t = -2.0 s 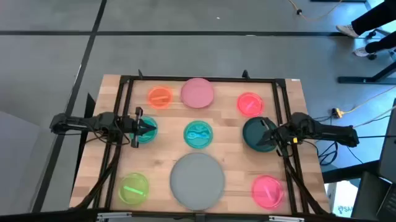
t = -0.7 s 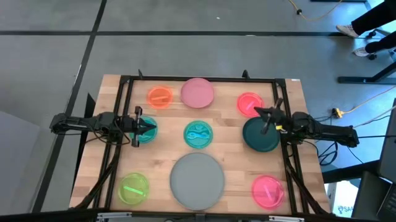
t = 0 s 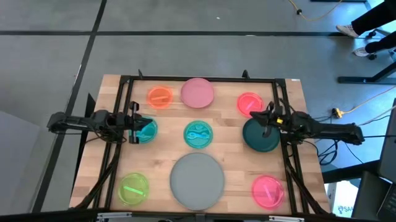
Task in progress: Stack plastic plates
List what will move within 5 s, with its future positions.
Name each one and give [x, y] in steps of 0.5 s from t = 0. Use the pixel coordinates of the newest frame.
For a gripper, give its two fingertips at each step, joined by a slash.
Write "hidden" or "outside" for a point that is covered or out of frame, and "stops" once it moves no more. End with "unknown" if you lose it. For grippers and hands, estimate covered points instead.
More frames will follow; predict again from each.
dark teal plate: [261, 134] [261, 134] [261, 134] [261, 134] [261, 134] [261, 133] [259, 132] [243, 135] [216, 153] [207, 169] [203, 173]
robot's left gripper: [153, 121]/[153, 121] [163, 122]/[163, 122] [168, 124]/[168, 124] [168, 125]/[168, 125] [170, 126]/[170, 126] [170, 123]/[170, 123] stops
robot's right gripper: [249, 114]/[249, 114] [231, 125]/[231, 125] [229, 137]/[229, 137] [237, 142]/[238, 138] [249, 150]/[251, 144] [248, 152]/[251, 145] [249, 147]/[250, 144] [240, 150]/[240, 150] [224, 168]/[224, 168] [219, 186]/[219, 186] [214, 189]/[214, 189]

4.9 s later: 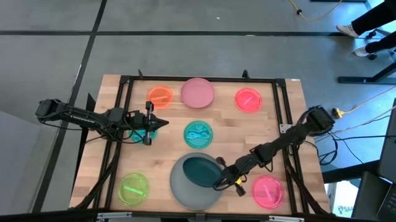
dark teal plate: [204, 172] [202, 179] [196, 187] [195, 185] stops
opaque pink plate: [197, 93] [197, 93] [197, 93] [197, 93] [197, 93] [196, 93] [193, 95] [190, 96] [189, 97] [190, 97] [193, 108]
robot's left gripper: [169, 122]/[169, 122] [169, 122]/[169, 122] [169, 122]/[169, 122] [181, 117]/[181, 117] [191, 110]/[191, 110] [191, 104]/[192, 109] [195, 105]/[195, 110] [195, 106]/[195, 110] [192, 109]/[193, 114] [193, 112]/[193, 113] [193, 123]/[193, 123]
robot's right gripper: [215, 187]/[215, 187] [215, 190]/[213, 187] [218, 175]/[215, 170] [218, 153]/[217, 148] [216, 133]/[216, 128] [216, 125]/[216, 120] [217, 119]/[218, 115] [217, 118]/[218, 114] [217, 118]/[218, 114] [217, 119]/[218, 114] [217, 133]/[217, 128]

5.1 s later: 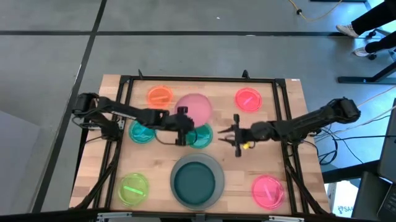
dark teal plate: [194, 183] [194, 183] [195, 180] [195, 176] stops
opaque pink plate: [193, 110] [192, 149] [193, 161] [195, 173] stops
robot's left gripper: [193, 128]/[193, 129] [184, 168]/[184, 168] [182, 195]/[182, 195] [186, 192]/[185, 194] [180, 181]/[178, 185] [188, 156]/[188, 161] [183, 147]/[183, 151] [178, 142]/[178, 147] stops
robot's right gripper: [218, 139]/[218, 134] [223, 154]/[223, 148] [224, 156]/[223, 151] [224, 157]/[223, 151] [224, 157]/[223, 151] [219, 147]/[219, 142] [212, 131]/[214, 128] [211, 133]/[213, 129] [210, 133]/[212, 130] [209, 132]/[210, 131] [209, 131]/[209, 131]

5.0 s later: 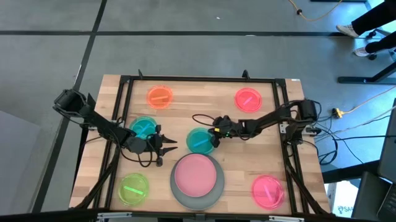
translucent teal plate: [200, 141] [208, 136] [208, 144] [205, 156] [200, 170] [198, 176] stops
robot's right gripper: [209, 131]/[209, 131] [215, 123]/[215, 123] [219, 124]/[219, 124] [207, 145]/[207, 145] [199, 158]/[199, 157] [202, 159]/[202, 152] [220, 135]/[222, 128] [236, 118]/[239, 112] [242, 113]/[246, 108] [240, 111]/[244, 107] [241, 109]/[241, 109]

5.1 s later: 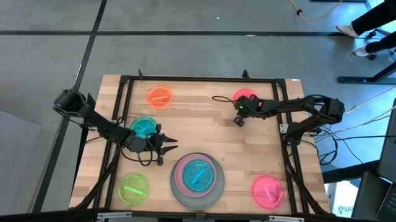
translucent red-pink plate: [246, 100] [227, 120] [209, 141] [204, 159] [200, 170] [199, 174] stops
robot's left gripper: [178, 142]/[178, 146] [178, 142]/[178, 146] [178, 142]/[178, 146] [178, 142]/[178, 146] [178, 142]/[178, 146] [178, 142]/[178, 146] [178, 142]/[178, 146] [180, 134]/[181, 138] [166, 111]/[168, 114] [164, 106]/[166, 109] [165, 107]/[165, 108]
robot's right gripper: [239, 111]/[239, 110] [222, 126]/[222, 126] [214, 151]/[214, 151] [213, 170]/[213, 170] [210, 181]/[210, 181] [210, 185]/[208, 179] [219, 178]/[217, 171] [231, 164]/[232, 157] [231, 157]/[232, 151] stops

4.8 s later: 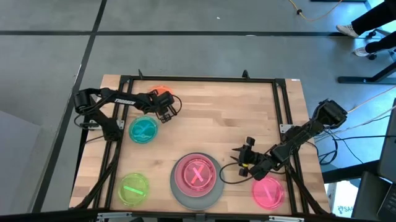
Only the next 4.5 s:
translucent orange plate: [160, 97] [165, 99] [185, 123] [194, 160] [196, 167] [197, 173] stops
robot's left gripper: [164, 105]/[165, 108] [168, 111]/[168, 111] [182, 133]/[182, 133] [184, 170]/[184, 170] [188, 180]/[187, 181] [178, 176]/[176, 181] [157, 142]/[159, 147] [149, 136]/[151, 140] [152, 138]/[154, 142] [156, 140]/[158, 144]

